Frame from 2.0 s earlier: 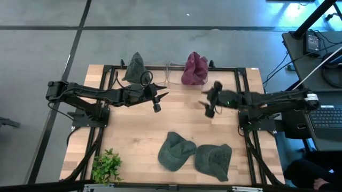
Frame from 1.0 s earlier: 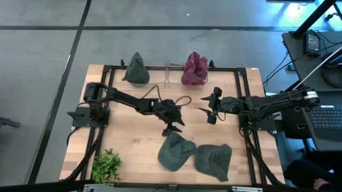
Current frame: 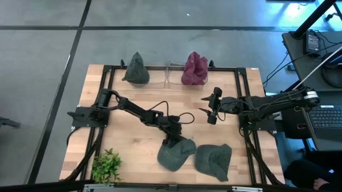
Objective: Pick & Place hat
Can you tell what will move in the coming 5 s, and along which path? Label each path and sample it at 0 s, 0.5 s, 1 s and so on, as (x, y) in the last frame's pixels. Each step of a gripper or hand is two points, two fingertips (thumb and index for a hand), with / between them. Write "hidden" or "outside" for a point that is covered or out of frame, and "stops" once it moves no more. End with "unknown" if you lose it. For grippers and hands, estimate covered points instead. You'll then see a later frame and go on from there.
dark green cap: (175, 152) (175, 149) (177, 139) (173, 100) (157, 69) (145, 61) (146, 65) (147, 67) (147, 66) (147, 67) (146, 69)
robot's left gripper: (180, 134)/(178, 139) (178, 135)/(178, 135) (178, 122)/(178, 122) (173, 96)/(173, 97) (153, 58)/(153, 58) (142, 54)/(143, 55) (144, 61)/(144, 61) (146, 61)/(147, 61) (148, 59)/(149, 59) (149, 66)/(149, 66) (142, 72)/(142, 72)

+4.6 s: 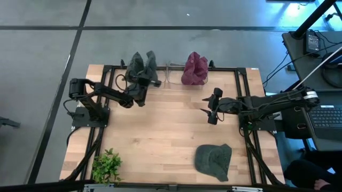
person's hand: (315, 181)/(315, 188) outside outside outside outside outside outside (330, 153)/(326, 159) stops
robot's left gripper: (148, 67)/(148, 67) (141, 72)/(142, 72) (137, 73)/(137, 73) (133, 73)/(133, 73) (133, 74)/(134, 74) (130, 72)/(136, 72) (131, 68)/(138, 68) (164, 95)/(165, 102) (165, 101)/(166, 109) (165, 101)/(166, 109) (165, 97)/(166, 104)
robot's right gripper: (201, 109)/(202, 100) (200, 109)/(201, 101) (200, 109)/(202, 101) (200, 109)/(202, 101) (200, 109)/(202, 101) (200, 109)/(202, 101) (200, 109)/(202, 101) (200, 118)/(200, 110) (211, 130)/(215, 123) (230, 155)/(237, 150) (227, 155)/(234, 150)

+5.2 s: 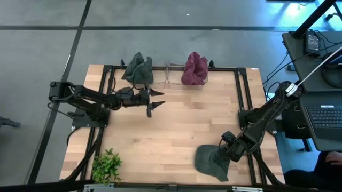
dark green cap: (214, 161) (213, 160) (204, 138) (192, 122) (178, 120) (177, 121) stops
robot's left gripper: (165, 94)/(165, 101) (164, 93)/(165, 100) (164, 93)/(165, 100) (165, 95)/(165, 101) (165, 96)/(166, 102) (170, 106)/(170, 113) (171, 112)/(170, 118) (171, 114)/(171, 116) (170, 118)/(170, 118) (169, 121)/(169, 121) (169, 121)/(169, 121)
robot's right gripper: (224, 155)/(231, 151) (223, 149)/(225, 146) (213, 128)/(213, 128) (192, 110)/(192, 110) (177, 110)/(177, 109) (171, 111)/(171, 111) (171, 111)/(171, 111) (171, 111)/(171, 111) (174, 112)/(173, 109) (184, 114)/(184, 105) (194, 117)/(196, 110)

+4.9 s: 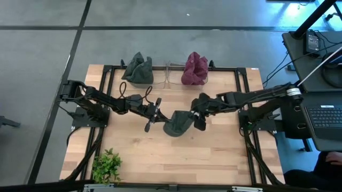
dark green cap: (178, 123) (179, 123) (179, 123) (178, 126) (178, 126) (180, 115) (182, 111) (184, 111) (179, 110) (174, 112) (172, 115)
robot's left gripper: (169, 121)/(169, 121) (169, 121)/(169, 121) (169, 121)/(169, 121) (169, 121)/(169, 121) (169, 120)/(169, 121) (169, 114)/(169, 115) (168, 110)/(168, 112) (169, 101)/(169, 107) (175, 96)/(175, 103) (174, 100)/(172, 108) (172, 103)/(170, 110)
robot's right gripper: (190, 117)/(192, 110) (198, 123)/(199, 116) (195, 122)/(197, 116) (193, 124)/(194, 119) (194, 121)/(194, 121) (196, 114)/(196, 114) (199, 109)/(199, 109) (198, 109)/(198, 109) (192, 107)/(192, 107) (185, 111)/(185, 111) (180, 113)/(180, 113)

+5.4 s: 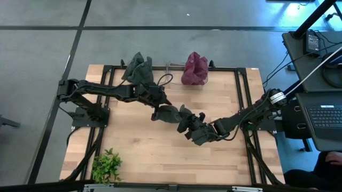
dark green cap: (173, 114) (173, 114) (174, 108) (160, 80) (154, 68) (153, 68) (152, 67) (150, 67) (148, 68) stops
robot's left gripper: (172, 105)/(171, 111) (172, 108)/(171, 108) (170, 100)/(170, 101) (158, 70)/(159, 71) (153, 61)/(154, 62) (150, 57)/(151, 57) (148, 58)/(149, 59) (149, 58)/(150, 58) (148, 62)/(149, 63) (146, 61)/(147, 63) (141, 61)/(142, 63)
robot's right gripper: (180, 112)/(180, 112) (180, 112)/(180, 112) (188, 111)/(188, 106) (201, 105)/(201, 98) (201, 106)/(202, 99) (201, 105)/(202, 98) (201, 101)/(203, 95) stops

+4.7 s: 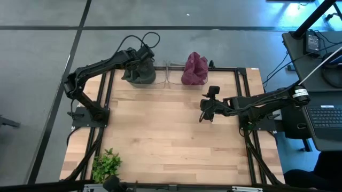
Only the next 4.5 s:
robot's left gripper: (142, 61)/(143, 62) (139, 60)/(142, 63) (133, 58)/(138, 63) (129, 65)/(134, 70) (131, 81)/(134, 87) (128, 83)/(131, 88) (130, 84)/(133, 89) stops
robot's right gripper: (201, 101)/(203, 95) (201, 101)/(203, 95) (202, 105)/(203, 98) (199, 111)/(200, 105) (208, 109)/(208, 102) (211, 109)/(212, 102) stops

